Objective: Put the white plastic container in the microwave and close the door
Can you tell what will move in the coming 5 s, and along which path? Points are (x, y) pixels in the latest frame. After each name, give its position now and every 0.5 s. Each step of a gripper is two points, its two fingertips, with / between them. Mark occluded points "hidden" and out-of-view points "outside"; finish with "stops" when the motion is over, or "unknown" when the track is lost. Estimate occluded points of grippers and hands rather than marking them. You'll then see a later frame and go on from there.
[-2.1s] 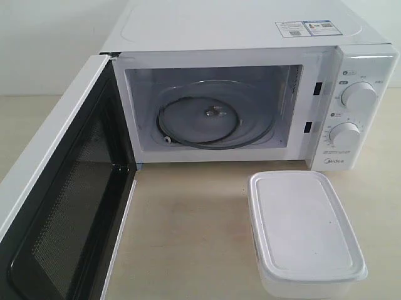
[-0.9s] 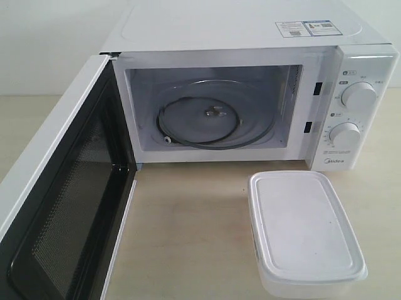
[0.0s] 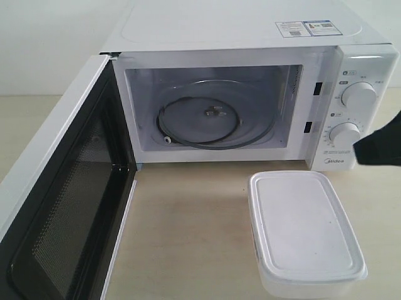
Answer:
white plastic container: (304, 232) (304, 232) (304, 232) (304, 232) (304, 232) (304, 232) (304, 232) (303, 232) (294, 230) (280, 218) (263, 181)
robot's right gripper: (360, 149)/(360, 149) (316, 160)/(316, 160) (295, 148)/(295, 148) (341, 190)/(341, 190) (350, 206)/(352, 208) (336, 196)/(359, 215) (321, 207)/(345, 222) (321, 211)/(342, 224) (325, 215)/(332, 221) (320, 200)/(324, 203) (302, 161)/(306, 163)

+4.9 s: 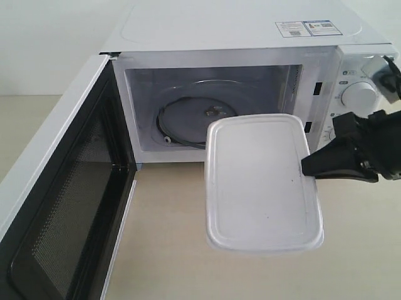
white plastic container: (262, 184) (267, 164) (266, 158) (244, 179) (248, 169) (249, 170) (232, 154) (210, 134) (208, 112) (212, 107) (214, 109)
robot's right gripper: (304, 166)/(308, 168) (318, 144)/(322, 146) (330, 138)/(335, 139) (293, 180)/(299, 181) (306, 183)/(310, 187) (301, 180)/(305, 185) (274, 186)/(277, 190) (236, 152)/(238, 157) (227, 120)/(229, 126) (222, 118)/(224, 122) (227, 113)/(229, 118)

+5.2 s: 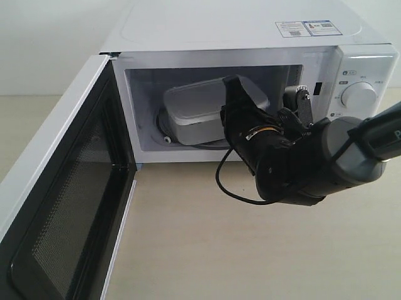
white plastic container: (216, 111) (216, 107) (216, 107) (216, 107) (215, 105) stops
robot's right gripper: (227, 107)/(230, 118) (209, 109)/(217, 126) (188, 132)/(188, 132) (210, 131)/(210, 131) (203, 121)/(203, 121) (218, 147)/(218, 147) (225, 165)/(225, 165) (237, 227)/(237, 226) (261, 181)/(261, 181) outside outside

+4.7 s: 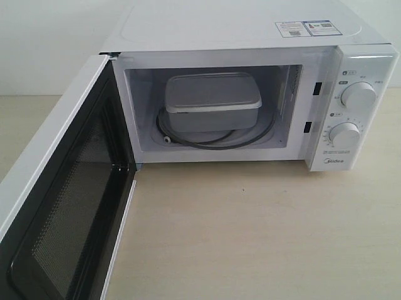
white microwave door: (70, 199) (70, 199) (70, 199) (70, 199) (70, 199) (70, 199) (71, 199) (70, 198) (68, 198) (68, 197) (147, 195)
robot's left gripper: outside outside outside outside outside outside outside outside outside outside (65, 146)/(66, 148)

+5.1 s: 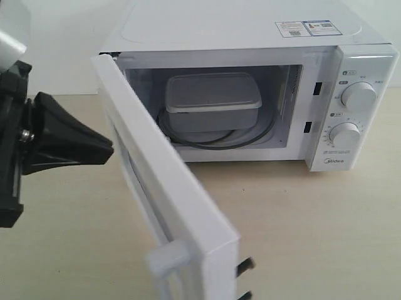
white microwave door: (167, 195) (225, 152) (231, 124) (233, 120) stops
robot's left gripper: (85, 135)/(85, 137) (151, 120)/(152, 122) (148, 97)/(150, 99) (153, 98)/(154, 99) (156, 101)/(157, 102) stops
robot's right gripper: outside outside outside outside outside outside outside (360, 8)/(360, 8) outside outside (367, 117)/(367, 118)

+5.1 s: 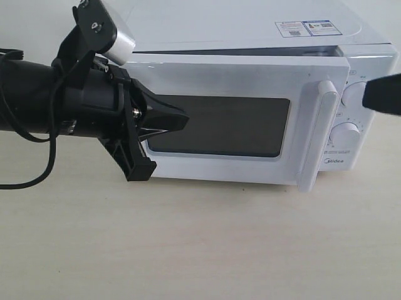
white microwave door: (234, 120) (234, 120) (234, 120) (233, 118) (231, 116) (231, 115) stops
robot's right gripper: (363, 92)/(363, 92) (311, 81)/(311, 81) (263, 81)/(263, 81) (269, 78)/(269, 78) (272, 80)/(272, 80) (278, 72)/(278, 72) (285, 61)/(285, 61) (286, 66)/(286, 67) (274, 65)/(274, 65) (258, 86)/(258, 86) (249, 129)/(250, 128)

